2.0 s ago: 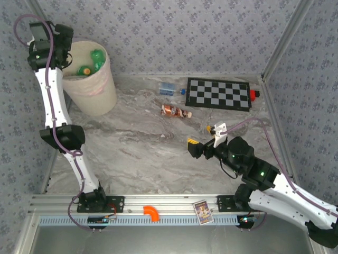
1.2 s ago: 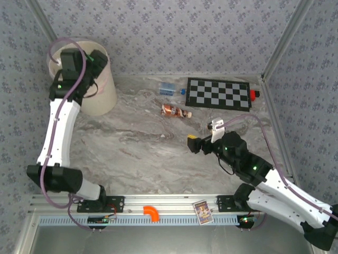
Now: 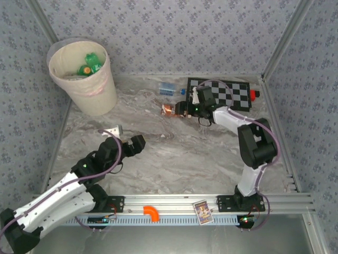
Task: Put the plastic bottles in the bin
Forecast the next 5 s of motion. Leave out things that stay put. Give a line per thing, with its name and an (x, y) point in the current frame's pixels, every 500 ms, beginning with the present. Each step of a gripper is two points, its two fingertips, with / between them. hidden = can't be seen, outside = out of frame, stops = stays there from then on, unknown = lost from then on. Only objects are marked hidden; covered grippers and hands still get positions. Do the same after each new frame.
brown coffee bottle: (175, 112) (175, 112) (174, 112) (174, 112) (173, 112) (173, 112) (174, 113) (167, 115) (157, 121) (155, 124) (155, 124)
robot's left gripper: (124, 142)/(141, 137) (117, 143)/(134, 138) (117, 145)/(134, 139) (117, 145)/(133, 139) (117, 146)/(134, 140) (118, 145)/(134, 138) (119, 143)/(134, 137) (130, 138)/(144, 132) (144, 126)/(155, 120) (149, 123)/(158, 118) (149, 123)/(157, 118)
robot's right gripper: (178, 108)/(193, 110) (175, 105)/(189, 108) (173, 117)/(187, 118) (169, 123)/(181, 121) (172, 122)/(180, 121) (173, 123)/(179, 121) (173, 123)/(179, 122) (169, 127)/(174, 125) (160, 134)/(164, 130) (160, 138)/(165, 134) (160, 138)/(165, 134)

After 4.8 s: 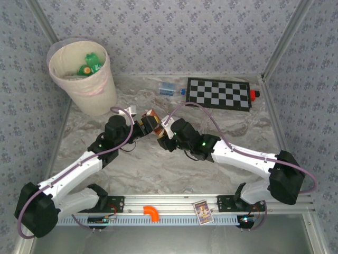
brown coffee bottle: (155, 124) (155, 124) (155, 123) (125, 94) (83, 65) (66, 69) (70, 69) (74, 69) stops
robot's left gripper: (150, 123)/(157, 119) (150, 122)/(156, 118) (147, 120)/(154, 116) (114, 91)/(122, 84) (69, 66)/(73, 55) (50, 71)/(51, 59) (45, 68)/(48, 47) (52, 58)/(60, 37) (93, 70)/(107, 54) (124, 102)/(141, 95) (124, 132)/(142, 128)
robot's right gripper: (160, 138)/(165, 134) (159, 138)/(166, 133) (160, 141)/(176, 129) (179, 137)/(196, 125) (182, 137)/(199, 126) (186, 138)/(203, 127) (187, 139)/(204, 127) (186, 139)/(203, 128) (185, 139)/(203, 129) (188, 120)/(206, 117) (176, 94)/(191, 97)

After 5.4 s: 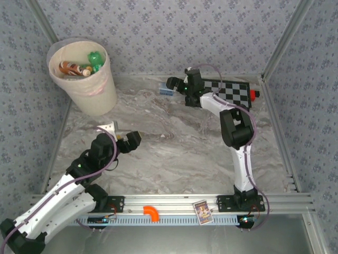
clear bottle with blue label: (167, 89) (167, 89) (164, 92) (162, 94) (162, 94) (161, 96) (161, 98) (162, 104) (163, 108) (158, 117) (156, 121)
robot's left gripper: (120, 137)/(137, 133) (118, 139)/(135, 135) (118, 141)/(135, 136) (116, 143)/(132, 137) (116, 144)/(131, 138) (116, 145)/(131, 139) (118, 144)/(133, 138) (130, 138)/(144, 131) (146, 124)/(156, 118) (148, 117)/(156, 113) (151, 118)/(157, 115)
robot's right gripper: (170, 82)/(183, 87) (165, 71)/(179, 76) (158, 88)/(173, 89) (152, 100)/(168, 98) (158, 103)/(170, 101) (165, 108)/(170, 107) (164, 112)/(169, 111) (165, 119)/(170, 117) (168, 127)/(173, 123) (164, 136)/(169, 132) (161, 138)/(166, 134)

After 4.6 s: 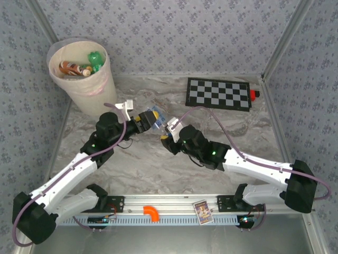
clear bottle with blue label: (157, 120) (156, 121) (147, 115) (116, 92) (83, 71) (70, 64) (75, 62) (86, 66) stops
robot's left gripper: (148, 117)/(157, 113) (151, 118)/(156, 115) (148, 116)/(154, 113) (110, 90)/(114, 83) (75, 71)/(77, 60) (60, 67)/(60, 56) (57, 65)/(56, 43) (58, 64)/(58, 42) (79, 68)/(88, 48) (104, 104)/(122, 94) (95, 122)/(115, 118)
robot's right gripper: (163, 137)/(168, 133) (161, 138)/(166, 133) (159, 142)/(175, 128) (171, 138)/(188, 125) (177, 139)/(194, 126) (179, 141)/(196, 128) (179, 141)/(197, 128) (179, 141)/(196, 129) (186, 137)/(205, 128) (203, 128)/(224, 125) (221, 123)/(241, 125)

